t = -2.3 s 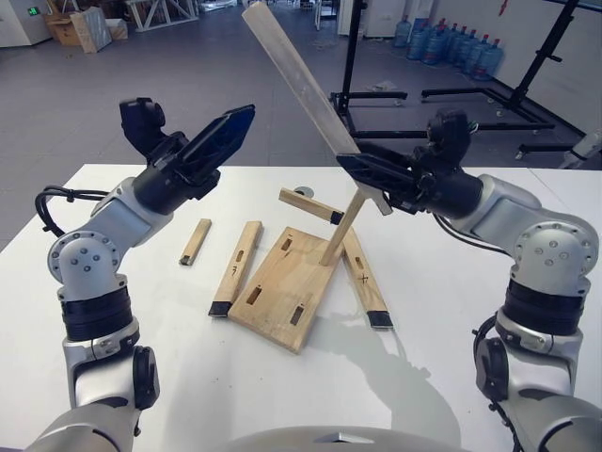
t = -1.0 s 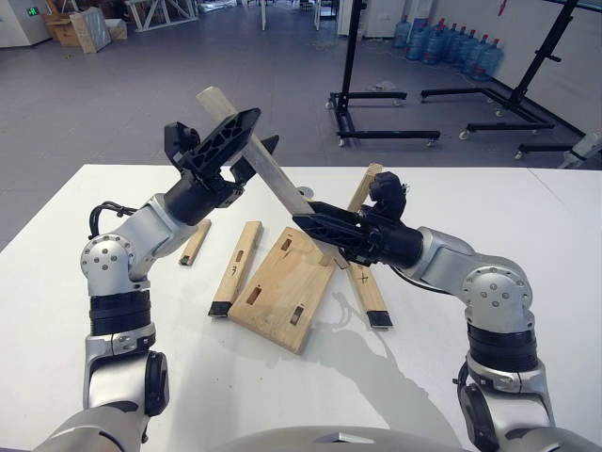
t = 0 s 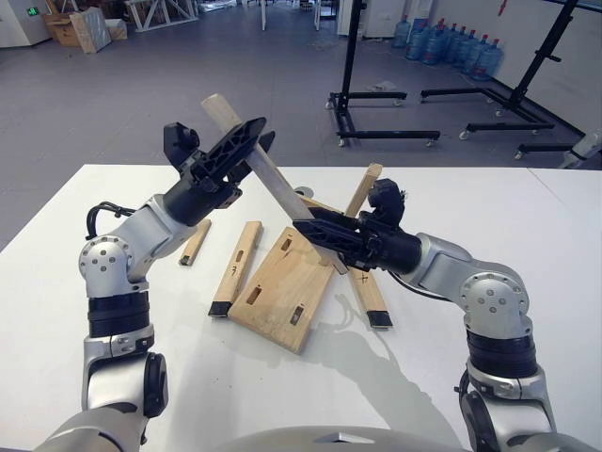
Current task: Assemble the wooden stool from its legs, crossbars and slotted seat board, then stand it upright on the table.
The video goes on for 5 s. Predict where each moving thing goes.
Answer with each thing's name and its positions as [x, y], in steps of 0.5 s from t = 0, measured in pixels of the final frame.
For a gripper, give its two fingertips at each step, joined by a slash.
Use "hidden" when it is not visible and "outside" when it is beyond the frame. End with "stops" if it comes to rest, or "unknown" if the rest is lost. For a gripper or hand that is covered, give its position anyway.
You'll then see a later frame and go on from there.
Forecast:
plain wooden leg: [277, 183] [261, 196] [246, 198] [232, 181] [218, 164] [211, 157] [217, 165] [238, 170] [262, 182] [279, 194] [290, 201]
slotted wooden seat board: [286, 286] [286, 286] [288, 285] [293, 284] [297, 282] [316, 281] [349, 284] [357, 286] stops
wooden leg marked 2: [351, 215] [351, 215] [351, 213] [351, 209] [352, 205] [358, 200] [372, 197] stops
short wooden crossbar: [311, 206] [311, 206] [311, 205] [312, 203] [312, 201] [320, 200] [336, 203] stops
wooden leg marked 4: [365, 278] [365, 278] [365, 278] [365, 278] [365, 278] [372, 278] [390, 276] [397, 273] stops
left gripper: [265, 119]/[275, 132] [254, 141]/[256, 144] [243, 150]/[241, 146] [235, 140]/[229, 134] [228, 130]/[217, 123] [224, 126]/[211, 119] [230, 133]/[217, 127] [250, 136]/[239, 131] [271, 147]/[263, 144] [288, 163]/[280, 158] [301, 171]/[293, 165]
right gripper: [293, 222]/[305, 207] [340, 243]/[344, 214] [360, 263]/[358, 224] [339, 284]/[333, 240] [318, 304]/[308, 256] [328, 316]/[312, 266] [372, 315]/[350, 269] [371, 289]/[355, 239] [355, 260]/[357, 206] [342, 258]/[352, 204] [342, 262]/[355, 211]

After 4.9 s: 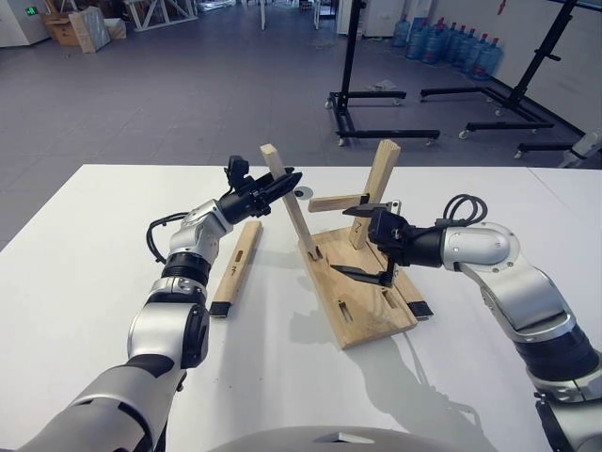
plain wooden leg: [291, 202] [289, 196] [287, 199] [288, 205] [289, 209] [287, 207] [284, 208] [287, 210] [291, 212] [295, 209] [302, 207]
left gripper: [302, 173]/[293, 168] [299, 165]/[290, 159] [295, 167]/[288, 162] [297, 176]/[288, 171] [296, 181]/[289, 176] [294, 183]/[287, 176] [290, 184]/[284, 178] [294, 192]/[289, 184] [299, 199]/[294, 189] [305, 197]/[300, 187] [313, 193]/[307, 184]
right gripper: [330, 266]/[342, 213] [373, 258]/[387, 210] [364, 267]/[375, 219] [358, 273]/[367, 225] [355, 275]/[364, 227] [351, 275]/[361, 227] [351, 277]/[360, 229] [348, 278]/[357, 230] [347, 280]/[357, 233] [344, 282]/[354, 234] [340, 283]/[350, 235]

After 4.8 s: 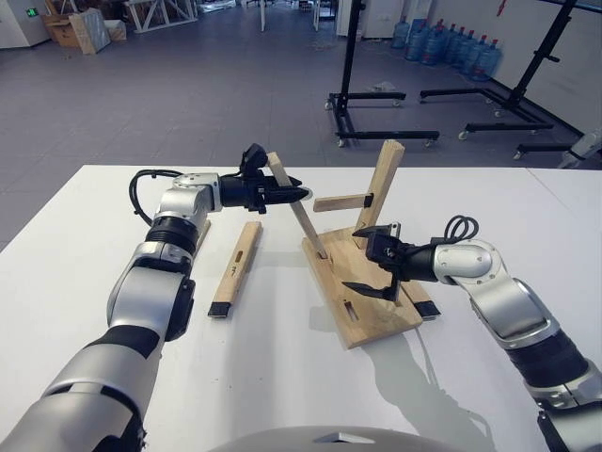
plain wooden leg: [298, 205] [307, 208] [310, 202] [313, 203] [313, 202] [314, 202] [314, 203] [315, 204] [315, 204] [314, 204] [306, 202]
slotted wooden seat board: [362, 285] [369, 292] [363, 283] [363, 283] [362, 282] [362, 281] [363, 280] [364, 278] [363, 273] [362, 273] [356, 270]
wooden leg marked 2: [379, 194] [386, 199] [382, 193] [381, 193] [380, 192] [380, 191] [380, 192] [378, 191] [378, 187] [375, 186] [365, 183]
left gripper: [309, 192]/[302, 183] [319, 195]/[312, 186] [325, 195]/[318, 183] [330, 196]/[322, 185] [330, 195]/[322, 183] [330, 194]/[322, 183] [330, 195]/[322, 184] [331, 197]/[322, 186] [333, 199]/[324, 187] [335, 201]/[323, 187] [329, 189]/[313, 173]
right gripper: [342, 282]/[352, 234] [337, 283]/[347, 235] [336, 282]/[346, 235] [330, 281]/[342, 234] [340, 176]/[372, 118] [341, 135]/[378, 74] [333, 174]/[355, 125] [330, 187]/[350, 143] [333, 187]/[357, 146] [332, 189]/[357, 148] [329, 182]/[356, 137]

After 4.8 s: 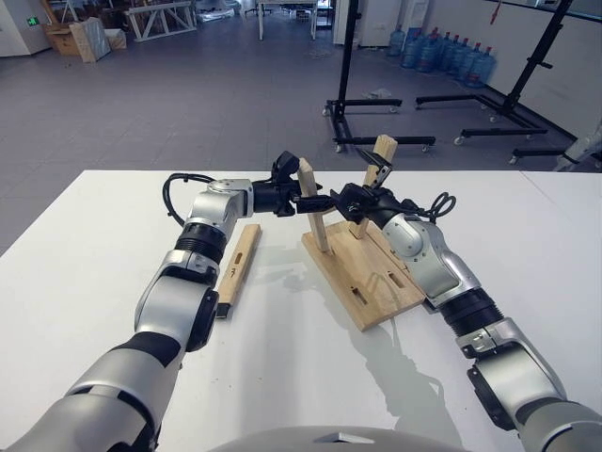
plain wooden leg: [313, 204] [295, 198] [284, 195] stops
slotted wooden seat board: [362, 273] [346, 265] [338, 261] stops
wooden leg marked 2: [373, 186] [354, 179] [344, 174] stops
short wooden crossbar: [339, 202] [324, 195] [316, 190] stops
short wooden crossbar: hidden hidden [195, 241] [195, 243] [195, 243] [194, 242] [194, 242] [184, 217] [197, 167] [258, 105] [309, 53]
left gripper: [336, 202]/[323, 186] [319, 170]/[299, 153] [265, 97]/[239, 89] [192, 74]/[163, 82] [185, 196]/[154, 205] [197, 239]/[170, 244] [199, 246]/[181, 247] [188, 224]/[172, 223] [203, 177]/[185, 173] [263, 118]/[244, 109] [312, 72]/[291, 59]
right gripper: [331, 190]/[356, 149] [325, 168]/[357, 121] [309, 142]/[342, 88] [300, 145]/[323, 93] [369, 90]/[396, 68] [444, 20]/[506, 7] [449, 40]/[528, 16] [453, 42]/[531, 17] [437, 32]/[501, 19] [372, 14]/[402, 27] [319, 0]/[323, 32]

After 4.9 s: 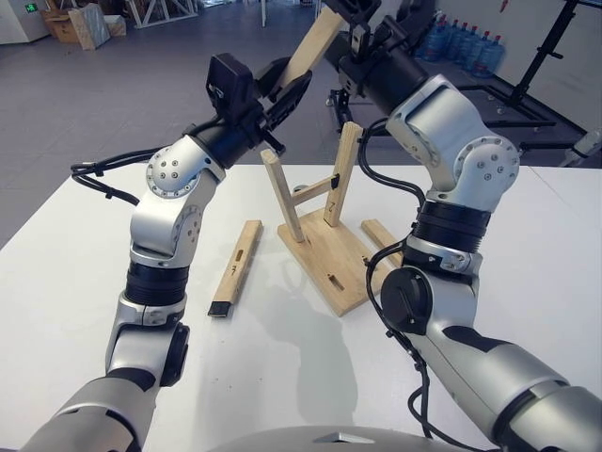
short wooden crossbar: [307, 55] [316, 48] [324, 49] [329, 89] [364, 163] [449, 172] [433, 209] [424, 226] [421, 228] stops
left gripper: [311, 72]/[291, 58] [314, 74]/[294, 59] [317, 83]/[294, 67] [317, 128]/[286, 109] [298, 153]/[259, 131] [197, 62]/[159, 72] [194, 97]/[162, 111] [197, 114]/[168, 129] [204, 117]/[174, 131] [210, 120]/[179, 132] [215, 122]/[183, 133]
right gripper: [320, 0]/[323, 33] [318, 1]/[326, 26] [318, 6]/[330, 24] [324, 45]/[338, 57] [361, 128]/[374, 134] [445, 145]/[461, 145] [427, 183]/[441, 185] [419, 201]/[431, 203] [416, 203]/[428, 204] [413, 203]/[425, 204] [411, 204]/[423, 205]

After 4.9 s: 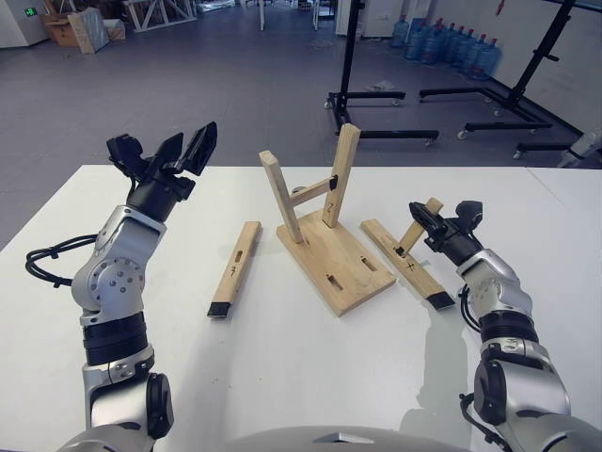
left gripper: [214, 122]/[182, 133] [219, 123]/[186, 132] [223, 123]/[189, 131] [227, 124]/[193, 131] [233, 126]/[198, 131] [233, 123]/[198, 129] [229, 119]/[193, 126] [226, 118]/[190, 126] [228, 122]/[192, 130] [233, 193]/[199, 186] [256, 216]/[224, 207]
right gripper: [410, 203]/[422, 204] [413, 206]/[424, 206] [415, 208]/[426, 208] [416, 210]/[427, 209] [410, 214]/[425, 212] [405, 210]/[429, 207] [412, 154]/[427, 155] [413, 141]/[421, 144] [414, 159]/[438, 165] [509, 193]/[539, 185] [422, 276]/[445, 264]

